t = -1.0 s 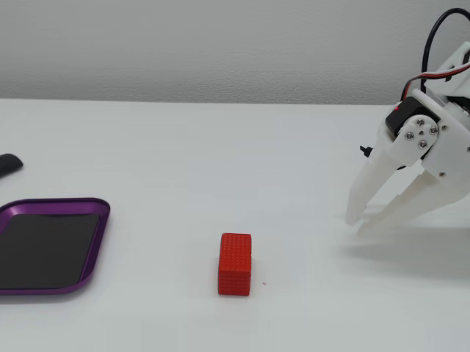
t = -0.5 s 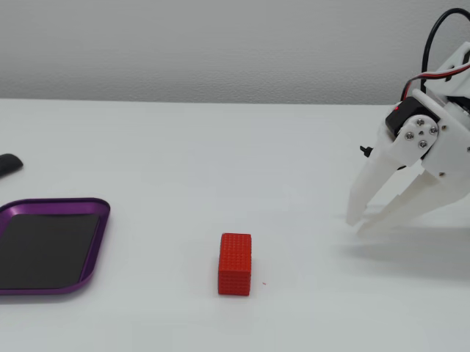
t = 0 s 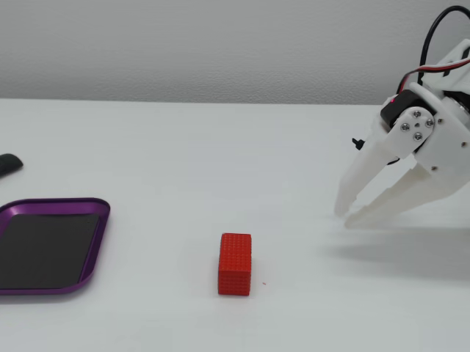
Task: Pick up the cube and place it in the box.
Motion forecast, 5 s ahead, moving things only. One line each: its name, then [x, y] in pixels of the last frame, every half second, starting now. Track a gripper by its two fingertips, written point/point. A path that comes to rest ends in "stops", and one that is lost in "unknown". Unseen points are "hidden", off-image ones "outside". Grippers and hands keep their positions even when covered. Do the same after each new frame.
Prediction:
red cube: [235, 264] [235, 264] [235, 264] [235, 264] [235, 264] [244, 263] [227, 214] [226, 99] [142, 150] [78, 156] [65, 179]
white robot gripper: [339, 215]/[347, 225] [310, 128]/[330, 153] [258, 224]/[330, 239] [221, 213]/[292, 235] [215, 242]/[288, 260] [222, 257]/[278, 267] [201, 215]/[245, 222] [197, 88]/[234, 124] [121, 139]/[149, 172] [58, 146]/[84, 178] [44, 169]/[71, 202]

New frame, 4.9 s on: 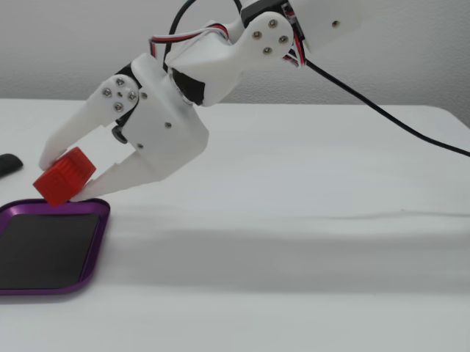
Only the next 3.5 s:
red cube: [65, 177] [65, 188] [5, 247] stops
white robot gripper: [44, 166]/[71, 199] [43, 179]/[71, 210] [58, 174]/[125, 222] [206, 115]/[269, 172] [293, 153]/[351, 205] [328, 208]/[369, 241] [350, 226]/[371, 241] [361, 232]/[371, 241]

